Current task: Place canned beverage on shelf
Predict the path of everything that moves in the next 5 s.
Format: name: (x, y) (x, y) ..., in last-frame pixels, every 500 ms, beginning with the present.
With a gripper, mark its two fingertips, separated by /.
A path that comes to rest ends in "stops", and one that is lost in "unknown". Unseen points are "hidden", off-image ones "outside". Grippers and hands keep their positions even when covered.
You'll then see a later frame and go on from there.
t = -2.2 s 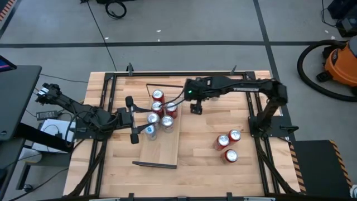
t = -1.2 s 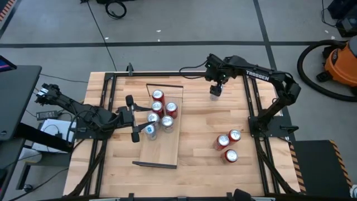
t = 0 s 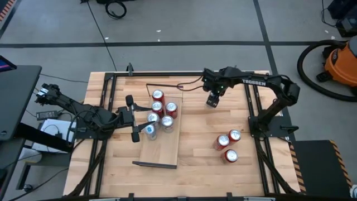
silver can with blue tab: (211, 100) (201, 116) (185, 130) (173, 134) (169, 134) stops
robot's left gripper: (153, 109)/(155, 121) (153, 108)/(155, 119) (154, 105)/(156, 116) (152, 115)/(153, 127) (151, 116)/(152, 129) (151, 116)/(152, 129) (151, 117)/(152, 129) (151, 116)/(152, 129) (157, 120)/(158, 131) (161, 120)/(164, 130) (161, 123)/(163, 133)
robot's right gripper: (212, 101)/(215, 94) (202, 120)/(205, 113) (189, 132)/(190, 123) (175, 138)/(175, 128) (173, 139)/(173, 127) (176, 138)/(176, 126) (201, 143)/(200, 131) (185, 145)/(182, 132) (181, 140)/(179, 128) (175, 137)/(175, 125) (174, 131)/(174, 119)

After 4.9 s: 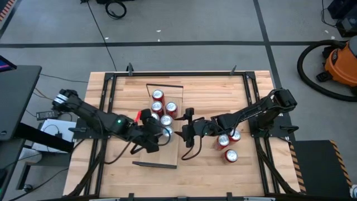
robot's right gripper: (174, 132)/(174, 120) (173, 130)/(174, 118) (173, 134)/(173, 122) (175, 131)/(176, 119) (174, 133)/(174, 120) (176, 135)/(175, 123) (179, 137)/(178, 125) (178, 138)/(179, 126) (177, 139)/(178, 127) (173, 139)/(174, 128) (173, 137)/(174, 126)

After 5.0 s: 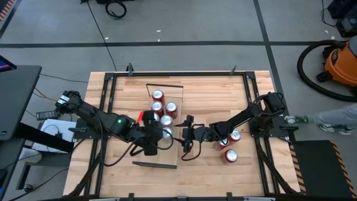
robot's left gripper: (161, 126)/(162, 137) (161, 124)/(162, 135) (160, 120)/(162, 130) (160, 120)/(162, 129) (160, 120)/(162, 131) (159, 123)/(160, 133) (159, 122)/(160, 133) (159, 122)/(161, 132) (158, 123)/(160, 134) (168, 123)/(168, 134) (172, 119)/(173, 130)
robot's right gripper: (173, 137)/(174, 126) (173, 134)/(175, 123) (174, 135)/(176, 124) (173, 138)/(175, 126) (174, 138)/(175, 126) (173, 136)/(176, 125) (173, 136)/(175, 125) (171, 137)/(173, 126) (172, 138)/(174, 127) (180, 139)/(180, 127) (197, 144)/(196, 133)

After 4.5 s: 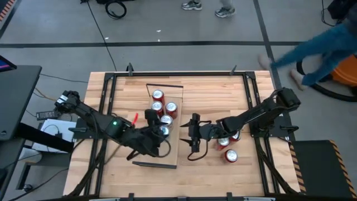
red soda can: (221, 142) (221, 142) (221, 142) hidden hidden hidden hidden (200, 146) (184, 148) (176, 149) (173, 150)
robot's left gripper: (168, 123)/(168, 134) (172, 119)/(173, 130) (174, 119)/(175, 131) (174, 119)/(174, 131) (173, 118)/(173, 129) (171, 117)/(171, 128) (170, 119)/(171, 130) (170, 118)/(171, 129) (161, 120)/(161, 131) stops
robot's right gripper: (180, 139)/(180, 127) (197, 144)/(196, 133) (208, 148)/(207, 136) (218, 142)/(219, 130) (218, 145)/(220, 132) (220, 148)/(223, 134) (213, 145)/(215, 134) (198, 151)/(198, 139) (184, 153)/(183, 140) (174, 158)/(171, 144) (171, 158)/(168, 144)

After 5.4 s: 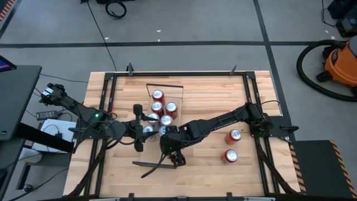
red soda can: (170, 151) (170, 151) (170, 151) (170, 151) (169, 150) (168, 150) (166, 150) (164, 150) (163, 150) (159, 151) (156, 151)
robot's right gripper: (169, 159)/(166, 144) (167, 161)/(163, 146) (178, 151)/(176, 136) (182, 153)/(180, 139) (176, 155)/(175, 141) (175, 155)/(175, 141) (179, 164)/(176, 150) (175, 165)/(171, 151) (176, 164)/(171, 150) (172, 165)/(166, 152) (170, 165)/(164, 152)

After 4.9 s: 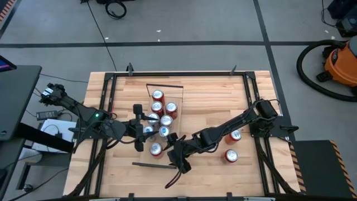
red soda can: (233, 137) (233, 137) (233, 137) (233, 137) (233, 137) (233, 137) (233, 137) (233, 136) (231, 134) (228, 132) (224, 130)
robot's right gripper: (169, 165)/(164, 152) (168, 162)/(162, 149) (166, 164)/(159, 151) (165, 160)/(160, 146) (179, 153)/(175, 139) (210, 144)/(210, 130) (222, 139)/(224, 126) (232, 140)/(234, 127) (233, 139)/(238, 128) (229, 134)/(236, 126) (212, 130)/(221, 122)

